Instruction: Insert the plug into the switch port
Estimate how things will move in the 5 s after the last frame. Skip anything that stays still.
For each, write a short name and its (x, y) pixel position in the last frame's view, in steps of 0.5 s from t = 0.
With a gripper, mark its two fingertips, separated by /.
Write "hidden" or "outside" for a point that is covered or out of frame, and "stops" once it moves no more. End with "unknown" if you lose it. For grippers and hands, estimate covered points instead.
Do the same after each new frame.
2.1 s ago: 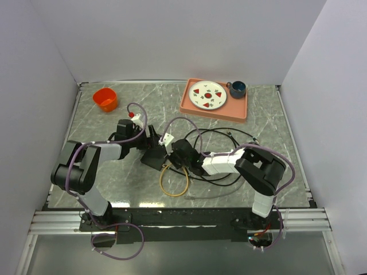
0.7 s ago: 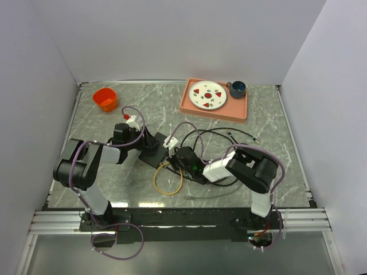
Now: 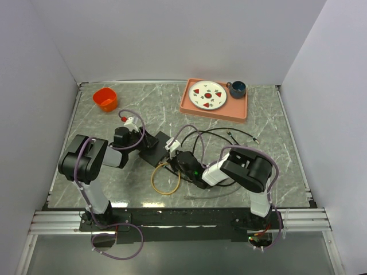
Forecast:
black network switch: (157, 149) (158, 147) (160, 147) (162, 148) (161, 148) (156, 147) (152, 148) (150, 151) stops
robot's left gripper: (154, 141)/(159, 140) (156, 140)/(161, 139) (155, 139)/(160, 137) (160, 140)/(166, 140) (161, 140)/(166, 140) (154, 138)/(159, 138) (151, 139)/(160, 137) (145, 142)/(157, 140) (142, 145)/(154, 143) (143, 138)/(155, 137) (171, 140)/(181, 142)
robot's right gripper: (167, 157)/(169, 155) (169, 155)/(170, 154) (168, 153)/(169, 151) (169, 157)/(171, 155) (170, 157)/(171, 155) (164, 153)/(166, 151) (161, 156)/(163, 154) (157, 163)/(165, 152) (162, 163)/(173, 149) (174, 149)/(189, 139) (192, 143)/(209, 140)

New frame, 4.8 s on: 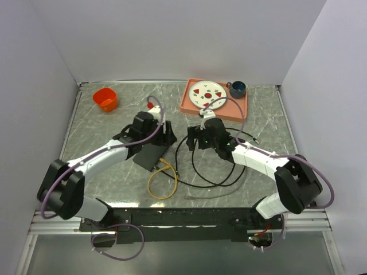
long black cable: (210, 158) (210, 158) (211, 158) (210, 158) (210, 158) (209, 158) (205, 157) (205, 154) (198, 162) stops
robot's left gripper: (164, 137)/(176, 139) (177, 153)/(184, 154) (182, 154)/(182, 154) (179, 144)/(189, 146) (176, 146)/(185, 149) (175, 147)/(185, 150) (174, 144)/(184, 147) (166, 141)/(177, 144) (169, 134)/(175, 141) (174, 140)/(177, 147) (181, 149)/(181, 150)
robot's right gripper: (187, 142)/(204, 138) (197, 143)/(214, 140) (199, 144)/(215, 141) (213, 142)/(230, 143) (224, 136)/(239, 139) (224, 135)/(232, 136) (231, 136)/(231, 136) (227, 106)/(227, 106) (183, 149)/(183, 149) (182, 154)/(182, 154) (182, 154)/(182, 154)

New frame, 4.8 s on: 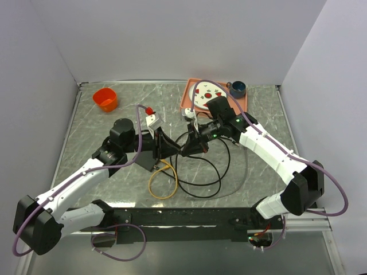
long black cable: (198, 163) (198, 164) (199, 164) (199, 165) (198, 169) (197, 175) stops
robot's left gripper: (180, 147)/(181, 151) (181, 145)/(181, 145) (181, 134)/(181, 134) (181, 135)/(181, 135) (170, 129)/(182, 133) (139, 141)/(153, 137) (139, 147)/(154, 142) (140, 147)/(154, 142) (141, 146)/(155, 141) stops
robot's right gripper: (182, 154)/(182, 154) (183, 156)/(185, 142) (184, 148)/(192, 131) (180, 141)/(184, 135) (181, 139)/(181, 139) (175, 156)/(176, 155) (167, 161)/(168, 160) (165, 160)/(166, 159) (167, 159)/(168, 158) stops

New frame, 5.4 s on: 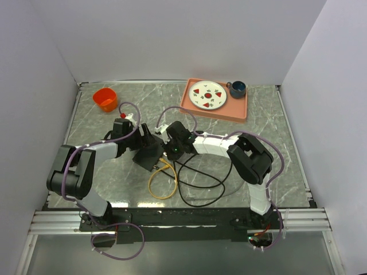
long black cable: (198, 176) (198, 175) (198, 175) (198, 175) (198, 175) (198, 175) (198, 174) (198, 170) (198, 163) stops
robot's left gripper: (143, 145)/(156, 141) (144, 145)/(156, 141) (144, 145)/(156, 142) (145, 145)/(155, 143) (144, 147)/(154, 145) (146, 147)/(154, 145) (150, 146)/(157, 145) (141, 146)/(155, 144) (137, 138)/(152, 134) (136, 131)/(151, 128) (139, 138)/(154, 136)
robot's right gripper: (170, 158)/(170, 157) (168, 159)/(169, 158) (168, 159)/(169, 158) (168, 159)/(169, 158) (167, 160)/(167, 159) (167, 160)/(168, 159) (169, 160)/(169, 160) (164, 157)/(166, 154) (166, 151)/(178, 141) (204, 128)/(222, 124) (236, 142)/(252, 143)

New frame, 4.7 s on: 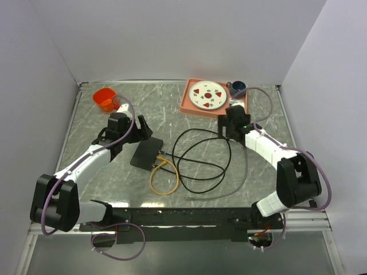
gray network cable: (231, 181) (231, 181) (228, 179) (226, 166) (219, 170) (213, 183) (213, 181) (211, 180) (212, 177) stops
robot's left gripper: (136, 135)/(151, 132) (140, 138)/(155, 136) (141, 139)/(156, 137) (141, 137)/(155, 135) (151, 125)/(161, 131) (168, 139)/(174, 148) (173, 143)/(178, 150) (173, 138)/(178, 143) (175, 143)/(180, 147) (175, 138)/(180, 143) (183, 138)/(186, 142)
robot's right gripper: (222, 133)/(240, 133) (240, 143)/(252, 145) (246, 147)/(246, 147) (247, 120)/(247, 120) (200, 134)/(200, 134) (180, 153)/(180, 153) (180, 155)/(180, 155) (182, 152)/(182, 152) (186, 140)/(186, 140) stops

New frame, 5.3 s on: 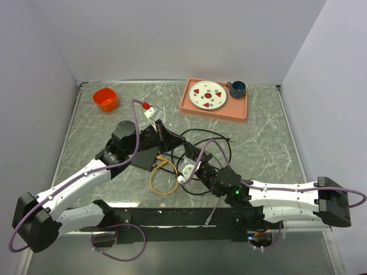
gray network cable: (212, 177) (210, 178) (210, 179) (212, 183) (214, 185) (217, 184) (218, 178) (217, 179) (212, 184) stops
robot's left gripper: (185, 139)/(185, 139) (181, 138)/(181, 138) (178, 151)/(178, 152) (182, 162)/(182, 162) (185, 165)/(185, 166) (188, 160)/(188, 163) (178, 123)/(191, 141) (185, 130)/(195, 150) (180, 133)/(189, 154) (189, 146)/(193, 168) (194, 148)/(195, 166)
robot's right gripper: (186, 143)/(186, 143) (178, 156)/(190, 135) (195, 152)/(205, 127) (188, 169)/(189, 152) (186, 169)/(185, 161) (188, 164)/(188, 164) (198, 147)/(199, 145) (201, 149)/(201, 147) (199, 159)/(200, 157) stops

